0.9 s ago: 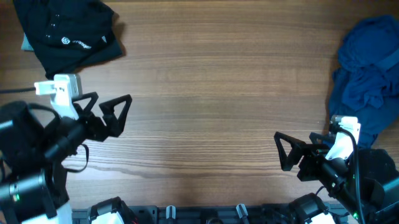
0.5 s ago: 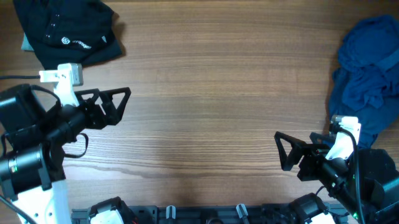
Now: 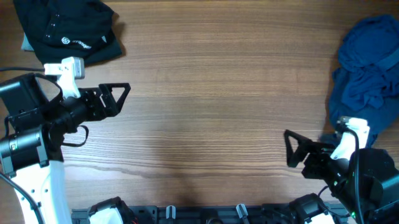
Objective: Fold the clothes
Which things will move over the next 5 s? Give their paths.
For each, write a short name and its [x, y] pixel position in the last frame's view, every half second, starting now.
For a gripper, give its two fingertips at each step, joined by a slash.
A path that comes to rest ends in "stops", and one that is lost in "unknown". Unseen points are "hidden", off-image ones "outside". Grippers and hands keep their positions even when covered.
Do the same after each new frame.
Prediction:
robot's left gripper: [104, 90]/[131, 87] [104, 90]/[131, 87] [104, 89]/[131, 87] [104, 89]/[131, 87] [104, 89]/[131, 87] [104, 89]/[131, 87] [104, 89]/[131, 87] [103, 90]/[131, 87] [113, 107]/[145, 115] [132, 117]/[161, 132] [122, 114]/[156, 127]
robot's right gripper: [288, 131]/[322, 136] [300, 113]/[337, 114] [286, 111]/[323, 105] [286, 111]/[323, 106] [292, 111]/[329, 110] [290, 114]/[324, 113] stops

